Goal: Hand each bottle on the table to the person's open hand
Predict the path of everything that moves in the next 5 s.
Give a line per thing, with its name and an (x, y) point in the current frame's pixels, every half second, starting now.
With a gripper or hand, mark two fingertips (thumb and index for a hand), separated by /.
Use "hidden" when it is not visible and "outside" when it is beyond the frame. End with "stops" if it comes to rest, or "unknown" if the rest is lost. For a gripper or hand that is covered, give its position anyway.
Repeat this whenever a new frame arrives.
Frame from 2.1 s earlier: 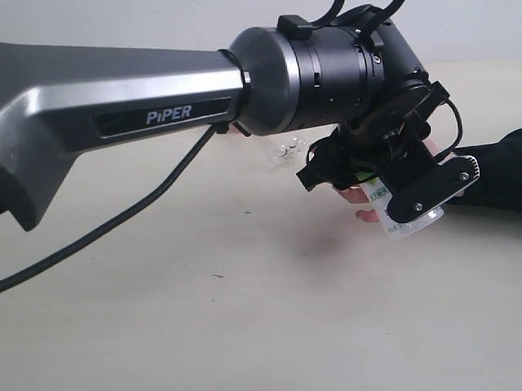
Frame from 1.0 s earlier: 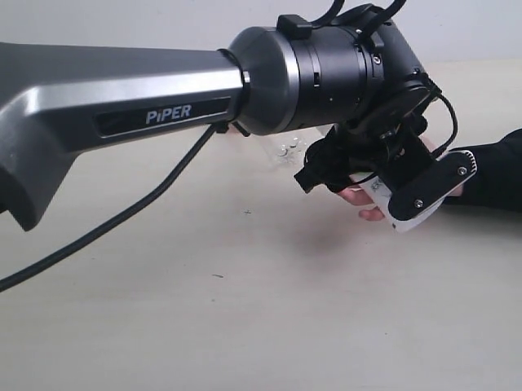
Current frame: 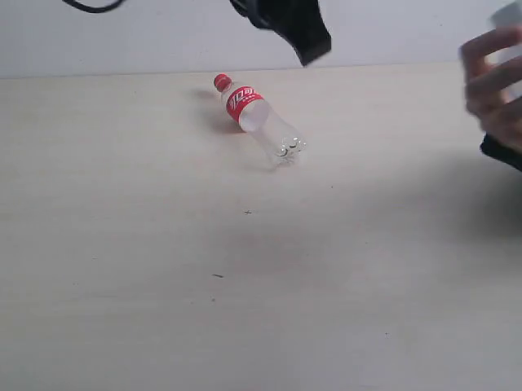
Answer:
person's hand: (517, 31)/(465, 51) outside outside outside outside outside (397, 51)/(334, 85) (361, 99)/(310, 133) (357, 113)/(308, 149) stops
robot's left gripper: (284, 27)/(285, 28) (152, 63)/(153, 64) (110, 80)/(110, 81) (111, 154)/(112, 155) (110, 152)/(111, 153) (87, 129)/(87, 130) (84, 134)/(85, 135) (84, 134)/(85, 134) outside outside (209, 53)/(208, 53)

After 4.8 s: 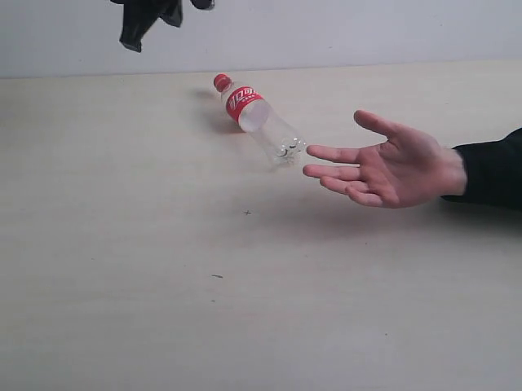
clear cola bottle with red label: (260, 121) (260, 121) (260, 121) (260, 121) (260, 121) (259, 121) (252, 107) (225, 42) (233, 24) (289, 106) (346, 149)
robot's left gripper: (174, 21)/(174, 22) (242, 71)/(242, 71) (263, 67)/(230, 105) (263, 81)/(231, 115) (266, 93)/(234, 125) (272, 106)/(240, 137) (268, 107)/(244, 131) (230, 15)/(207, 50) outside/(195, 35) (277, 82)/(241, 123) (390, 139)/(350, 175)

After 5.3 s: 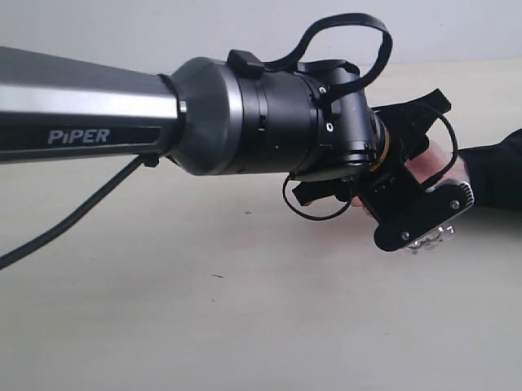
clear cola bottle with red label: (380, 169) (372, 162) (371, 159) (373, 159) (376, 159) (378, 159) hidden hidden hidden hidden hidden
person's hand: (364, 121)/(316, 155) (364, 118)/(315, 153) (364, 116)/(315, 151) (364, 114)/(314, 149) (364, 111)/(314, 147) (366, 108)/(315, 144) (419, 61)/(378, 85) (489, 0)/(462, 7) outside outside outside
robot's left gripper: (403, 146)/(359, 175) (388, 143)/(349, 173) (387, 142)/(348, 173) (392, 137)/(341, 177) (388, 123)/(337, 166) (361, 55)/(323, 121) outside outside (155, 119)/(156, 119) (155, 131)/(156, 131) outside

